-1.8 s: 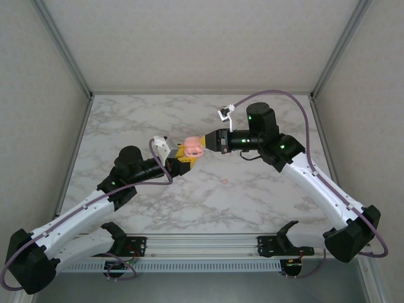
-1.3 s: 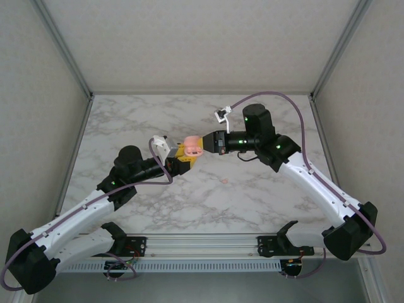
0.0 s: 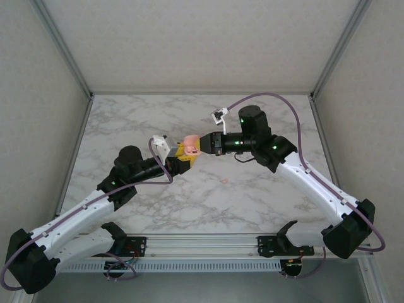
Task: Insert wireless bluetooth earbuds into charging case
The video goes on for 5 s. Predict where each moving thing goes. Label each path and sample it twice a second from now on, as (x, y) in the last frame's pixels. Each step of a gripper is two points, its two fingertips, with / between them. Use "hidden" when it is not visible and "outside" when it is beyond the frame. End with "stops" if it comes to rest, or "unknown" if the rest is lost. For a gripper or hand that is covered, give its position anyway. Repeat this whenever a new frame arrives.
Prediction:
pink earbud charging case: (193, 146) (193, 146) (193, 146) (191, 146) (187, 145) (183, 145) stops
small pink earbud: (197, 149) (197, 149) (197, 149) (195, 149) (191, 148) (187, 148) stops
left gripper: (186, 145)/(196, 156) (186, 145)/(196, 156) (186, 145)/(196, 156) (184, 145)/(194, 156) (180, 145)/(190, 156) (176, 145)/(186, 156) stops
right gripper: (195, 143)/(196, 148) (197, 143)/(198, 149) (198, 142)/(199, 149) (204, 149)/(206, 155) (212, 161)/(217, 164) (220, 174)/(227, 173) (222, 177)/(230, 175) (223, 177)/(231, 176) (224, 178)/(232, 176) (224, 179)/(232, 177) (224, 183)/(231, 181)

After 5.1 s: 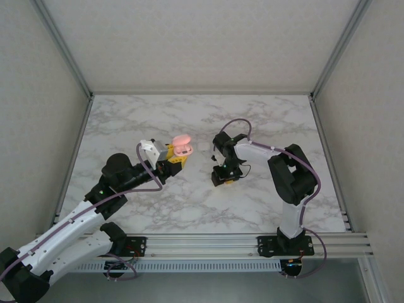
pink earbud charging case: (182, 145) (183, 146) (183, 145) (182, 145) (182, 145) (185, 145) (192, 146) (196, 148) stops
small pink earbud: (187, 148) (187, 148) (187, 148) (187, 148) (187, 147) (189, 148) (196, 150) (200, 152) hidden hidden hidden
small pink earbud: (224, 181) (224, 181) (224, 181) (224, 181) (225, 181) hidden (204, 151) (197, 150) (191, 150) stops
left gripper: (175, 145)/(186, 156) (176, 146)/(187, 156) (176, 145)/(187, 156) (175, 145)/(186, 156) (175, 145)/(186, 156) (178, 145)/(189, 156) (186, 146)/(196, 157) (190, 147)/(200, 158) stops
right gripper: (224, 184)/(231, 182) (225, 183)/(232, 181) (221, 182)/(231, 181) (221, 182)/(229, 181) (220, 175)/(224, 175) (212, 160)/(215, 163) (203, 147)/(205, 152) (196, 146)/(198, 151) (189, 146)/(192, 151) stops

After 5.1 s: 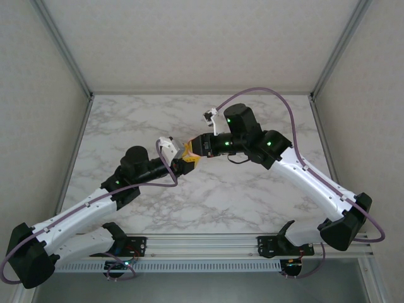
pink earbud charging case: (196, 148) (196, 148) (196, 148) (196, 147) (195, 149) (195, 150) (197, 148) (196, 146) (197, 147) (214, 147) (217, 152)
left gripper: (189, 145)/(199, 157) (189, 145)/(199, 157) (189, 145)/(199, 157) (189, 145)/(199, 157) (188, 146)/(198, 158) (188, 147)/(198, 158) (189, 144)/(199, 155) (188, 141)/(200, 153) (188, 140)/(201, 154) (182, 140)/(196, 156) (175, 140)/(189, 152)
right gripper: (188, 146)/(191, 151) (188, 146)/(191, 151) (189, 145)/(191, 151) (192, 142)/(194, 150) (194, 140)/(196, 147) (196, 138)/(199, 146) (196, 141)/(206, 150) (195, 141)/(204, 149) (196, 142)/(205, 150) (213, 144)/(220, 151) (217, 149)/(222, 157)

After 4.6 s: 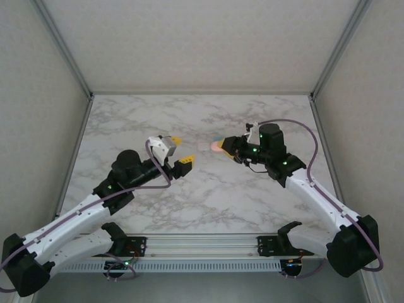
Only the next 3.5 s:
pink earbud charging case: (218, 146) (217, 154) (215, 161) stops
left gripper: (181, 140)/(194, 156) (174, 140)/(188, 151) (168, 141)/(182, 146) (167, 143)/(181, 147) (160, 141)/(177, 145) (130, 139)/(157, 139) (106, 150)/(142, 144) (109, 149)/(143, 145)
right gripper: (218, 144)/(224, 151) (217, 150)/(222, 158) (215, 157)/(220, 164) (214, 154)/(220, 162) (225, 153)/(241, 161) (257, 145)/(295, 150) (261, 155)/(296, 156) (261, 148)/(294, 151)

